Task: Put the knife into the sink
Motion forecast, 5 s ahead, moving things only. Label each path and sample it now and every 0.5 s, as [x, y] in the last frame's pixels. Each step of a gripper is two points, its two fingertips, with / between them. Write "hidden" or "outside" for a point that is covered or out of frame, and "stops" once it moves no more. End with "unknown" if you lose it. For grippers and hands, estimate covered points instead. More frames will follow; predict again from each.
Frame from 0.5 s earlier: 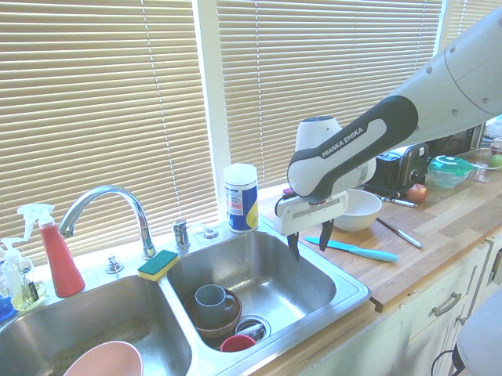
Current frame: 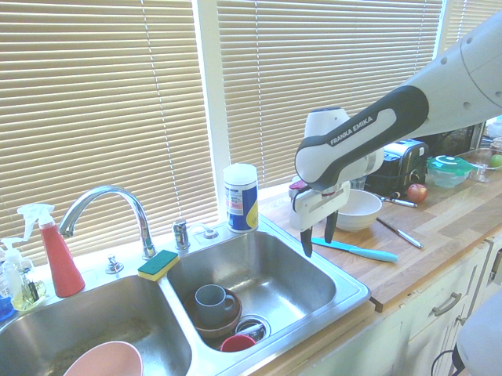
light blue knife: [351, 249] [351, 249] [351, 249] [351, 249] [351, 249] [352, 249] [353, 249] [354, 246] [354, 233] [344, 219] [316, 213]
white Franka gripper with black fingers: [309, 257]/[327, 244] [337, 260]/[350, 245] [366, 264]/[372, 247] [366, 262]/[371, 248] [361, 261]/[367, 248] [358, 259]/[363, 249] [361, 257]/[365, 250] [362, 253]/[366, 248] [362, 239]/[366, 234] [351, 225]/[356, 220] [320, 221]/[326, 217]

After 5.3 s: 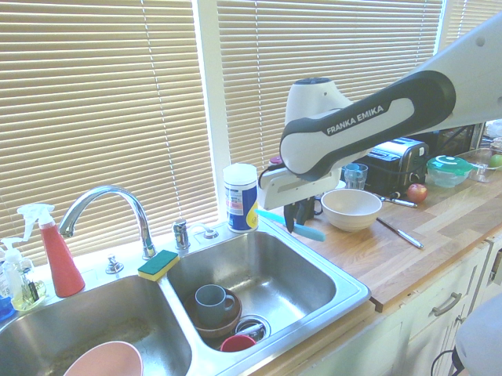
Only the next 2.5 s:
light blue knife: [290, 225] [282, 262] [275, 299] [276, 315] [276, 321] [275, 322]
white Franka gripper with black fingers: [291, 233]/[298, 229] [284, 269]/[291, 265] [276, 306]/[283, 301] [277, 321]/[284, 316] [276, 329]/[284, 324] [275, 331]/[283, 326]

